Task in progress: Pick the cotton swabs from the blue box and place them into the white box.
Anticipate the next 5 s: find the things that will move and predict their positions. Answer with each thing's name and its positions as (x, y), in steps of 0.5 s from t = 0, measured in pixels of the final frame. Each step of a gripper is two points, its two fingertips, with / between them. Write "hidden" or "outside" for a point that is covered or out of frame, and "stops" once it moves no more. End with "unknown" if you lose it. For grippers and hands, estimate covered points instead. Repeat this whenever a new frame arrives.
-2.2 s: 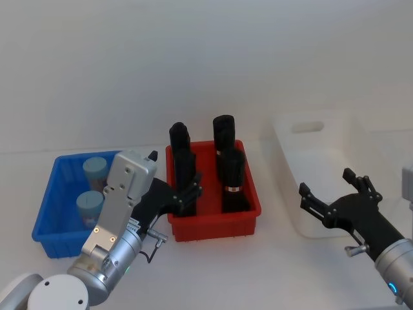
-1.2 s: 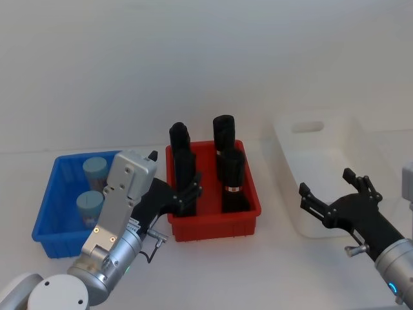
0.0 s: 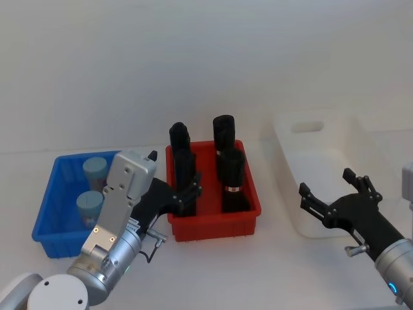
cotton swab jar with blue lid: (92, 211) (92, 211) hidden hidden (92, 211) (92, 211) (92, 211) (92, 210) (93, 210) (95, 200) (101, 184)
robot's left gripper: (154, 157)/(196, 176) (146, 157)/(188, 175) (123, 164)/(162, 177) (90, 170)/(128, 178) (73, 178)/(110, 183) (72, 187)/(108, 192) (69, 194)/(105, 198) (69, 197)/(105, 201) (79, 198)/(103, 201) (81, 192)/(104, 195) (88, 167)/(111, 173)

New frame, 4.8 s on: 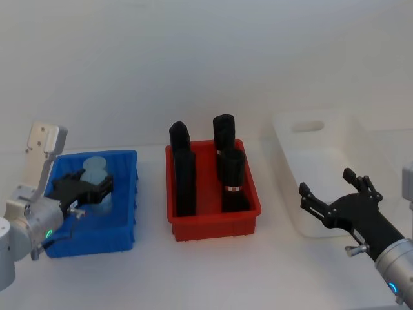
cotton swab jar with blue lid: (97, 192) (115, 171) (139, 159) (155, 155) (161, 154) stops
robot's left gripper: (83, 176)/(107, 181) (101, 150)/(124, 158) (130, 136)/(152, 146) (147, 131)/(167, 143) (152, 130)/(172, 142) stops
robot's right gripper: (302, 187)/(344, 172) (302, 187)/(344, 172) (302, 187)/(344, 172) (301, 188)/(343, 172) (273, 191)/(313, 170) (231, 196)/(266, 168) (200, 195)/(233, 165) (174, 193)/(206, 162) (158, 189)/(189, 158) (151, 181)/(182, 151) (152, 170)/(172, 151)

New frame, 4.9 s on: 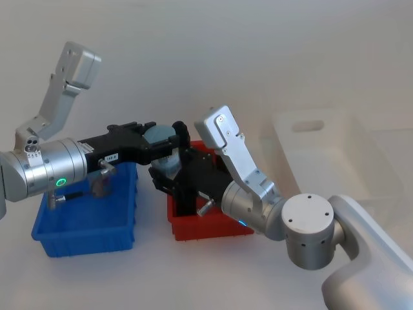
cotton swab jar with blue lid: (163, 153) (163, 152) (168, 151) (188, 147) (233, 136) (294, 130) (329, 143) (332, 169) (334, 196) (336, 206) (336, 206)
robot's right gripper: (151, 172)/(173, 151) (150, 170)/(170, 151) (155, 168)/(175, 151) (174, 161)/(197, 146) (216, 146)/(241, 135) (286, 137)/(314, 130) (316, 147)/(343, 141) (310, 160)/(334, 154) (300, 167)/(334, 158) (302, 159)/(339, 150) (312, 147)/(351, 138)

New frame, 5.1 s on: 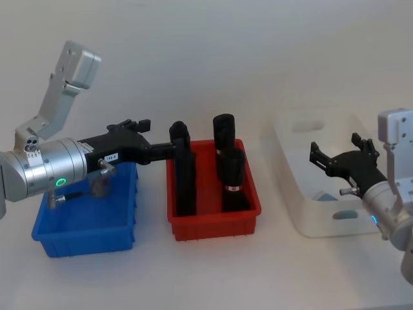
robot's left gripper: (148, 127)/(179, 145) (148, 127)/(179, 145) (149, 132)/(181, 151) (151, 141)/(186, 162) (153, 149)/(192, 170) (154, 156)/(196, 176) stops
robot's right gripper: (313, 146)/(352, 137) (316, 143)/(355, 133) (315, 149)/(355, 139) (311, 166)/(352, 154) (304, 184)/(345, 169) (302, 187)/(344, 172) (302, 187)/(344, 172) (302, 187)/(344, 172) (298, 185)/(338, 170) (274, 180)/(308, 162) (240, 175)/(269, 155)

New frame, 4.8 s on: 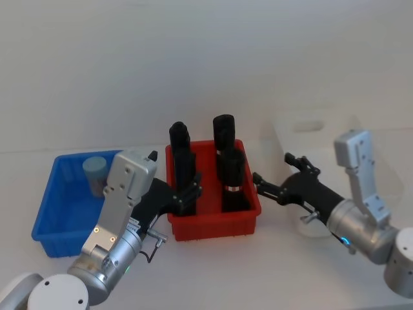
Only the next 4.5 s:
black roll with label: (234, 181) (234, 181) (232, 181) (228, 178) (231, 157) (251, 127) (288, 118) (313, 131) (313, 160) (314, 183)
robot's right gripper: (254, 177)/(285, 157) (222, 175)/(249, 153) (208, 176)/(231, 156) (210, 169)/(222, 158) (213, 138)/(224, 130) (235, 106)/(247, 99) (279, 96)/(292, 90) (302, 105)/(318, 99) (297, 112)/(331, 100) (294, 110)/(333, 97)

